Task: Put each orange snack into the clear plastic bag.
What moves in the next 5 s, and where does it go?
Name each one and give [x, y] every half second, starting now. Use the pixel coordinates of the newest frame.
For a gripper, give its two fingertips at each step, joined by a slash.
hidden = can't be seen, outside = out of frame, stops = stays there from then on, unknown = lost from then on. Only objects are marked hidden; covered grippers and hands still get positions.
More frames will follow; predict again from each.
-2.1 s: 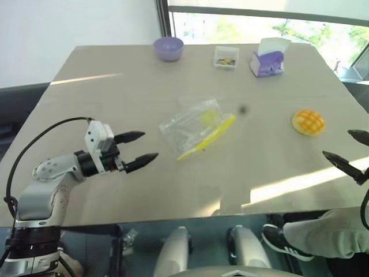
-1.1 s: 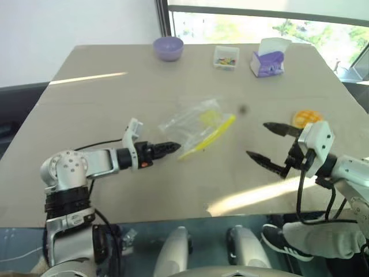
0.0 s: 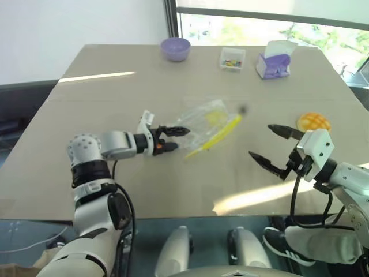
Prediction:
clear plastic bag with yellow zipper: [205, 127] [210, 120] [212, 109] [213, 106] [212, 105] [208, 108] [210, 111] [208, 110] stops
round orange bun: [314, 125] [313, 124] [311, 124] [309, 124] [309, 123] [308, 123] [307, 122] stops
left gripper: [190, 131]/[178, 146] [192, 130]/[188, 133] [194, 115]/[191, 117] [195, 111]/[192, 114] [195, 109]/[193, 112] [192, 114]/[189, 117] [178, 117]/[175, 119] [191, 120]/[200, 134] [190, 120]/[196, 129] [189, 119]/[193, 123] [189, 118]/[192, 120]
right gripper: [268, 126]/[248, 152] [259, 126]/[240, 152] [246, 121]/[231, 147] [235, 114]/[226, 137] [231, 109]/[225, 130] [234, 114]/[234, 120] [234, 101]/[235, 106] [231, 102]/[231, 106] [237, 104]/[231, 109] [243, 106]/[231, 112] [239, 106]/[222, 112]

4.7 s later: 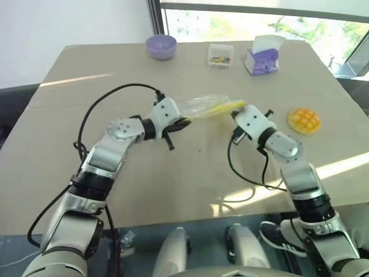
clear plastic bag with yellow zipper: [208, 107] [208, 107] [208, 109] [208, 113] [208, 115] [208, 117] [205, 106] [204, 105] [204, 104] [206, 105] [202, 106]
round orange bun: [304, 121] [304, 121] [304, 121] [304, 121] [304, 121] [304, 121] [304, 121] [303, 118] [279, 109] [234, 110] [225, 115]
left gripper: [189, 119]/[191, 121] [189, 118]/[191, 120] [190, 120]/[193, 123] [194, 124]/[196, 127] [191, 126]/[194, 128] [188, 127]/[190, 130] [184, 118]/[187, 121] [184, 117]/[187, 119] [184, 116]/[187, 118] [189, 117]/[191, 120] [192, 119]/[195, 122]
right gripper: [245, 106]/[231, 113] [233, 106]/[219, 111] [224, 109]/[216, 112] [220, 114]/[216, 117] [224, 115]/[217, 124] [233, 112]/[220, 132] [306, 108]/[268, 117] [313, 113]/[286, 118] [287, 110]/[276, 115] [242, 112]/[232, 119] [233, 117]/[224, 124]

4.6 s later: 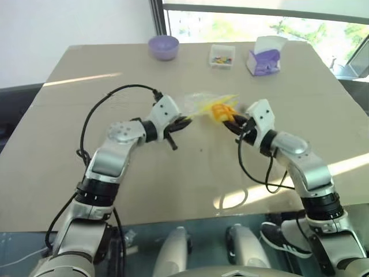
clear plastic bag with yellow zipper: [206, 106] [201, 107] [203, 110] [209, 118] [213, 123] [214, 126] [219, 125] [223, 121] [223, 120] [223, 120] [229, 117]
round orange bun: [224, 113] [225, 117] [221, 110] [222, 117] [224, 122] [227, 130] [225, 130] [228, 126] [229, 125] [229, 124] [237, 119]
left gripper: [190, 118]/[193, 120] [193, 120]/[195, 122] [196, 133]/[198, 136] [198, 134]/[200, 137] [208, 136]/[210, 139] [205, 133]/[207, 136] [199, 123]/[202, 126] [200, 117]/[202, 119] [201, 116]/[203, 119] [202, 116]/[204, 119] [202, 110]/[204, 113]
right gripper: [232, 114]/[223, 121] [234, 118]/[225, 125] [230, 113]/[220, 119] [229, 118]/[221, 125] [235, 126]/[227, 133] [232, 132]/[222, 137] [246, 131]/[243, 134] [260, 127]/[252, 142] [263, 124]/[251, 144] [258, 121]/[248, 141] [260, 111]/[257, 121]

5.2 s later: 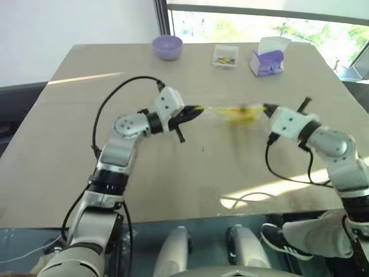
clear plastic bag with yellow zipper: [232, 115] [238, 89] [240, 99] [236, 112] [236, 117] [236, 118] [232, 118] [227, 121] [227, 124] stops
round orange bun: [242, 115] [249, 95] [252, 104] [249, 115] [248, 120] [246, 122] [241, 124] [238, 126] stops
left gripper: [202, 107]/[205, 109] [204, 72]/[206, 74] [200, 86]/[204, 93] [202, 101]/[209, 114] [205, 111]/[210, 123] [207, 113]/[209, 116] [207, 106]/[208, 108] [208, 108]/[207, 111] [211, 112]/[210, 115] stops
right gripper: [264, 104]/[264, 110] [277, 75]/[276, 80] [275, 93]/[274, 98] [265, 107]/[265, 113] [262, 114]/[262, 119] [265, 117]/[262, 125] [265, 120]/[256, 134] [236, 110]/[227, 126] [219, 108]/[212, 124] [215, 109]/[211, 123] [212, 109]/[210, 118]

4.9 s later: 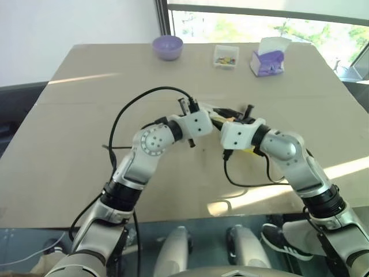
clear plastic bag with yellow zipper: [228, 125] [228, 125] [228, 125] [228, 125] [229, 126] [230, 127] [231, 128] [231, 127] [230, 124] [232, 113] [233, 100]
round orange bun: [238, 128] [238, 128] [238, 128] [238, 128] [238, 129] [238, 129] [238, 129] [238, 128] [238, 125] [238, 116] [238, 106]
left gripper: [210, 112]/[210, 115] [210, 111]/[210, 115] [210, 111]/[211, 114] [210, 111]/[211, 114] [211, 112]/[212, 115] [212, 113]/[212, 116] [210, 115]/[211, 118] [205, 118]/[206, 121] [203, 115]/[204, 118] [203, 100]/[204, 103] [201, 85]/[202, 89]
right gripper: [213, 109]/[210, 118] [211, 110]/[209, 118] [210, 111]/[210, 119] [210, 111]/[210, 119] [212, 113]/[212, 119] [214, 115]/[213, 120] [222, 118]/[221, 122] [242, 122]/[241, 127] [258, 122]/[257, 126] [267, 104]/[265, 108] [274, 82]/[271, 87]

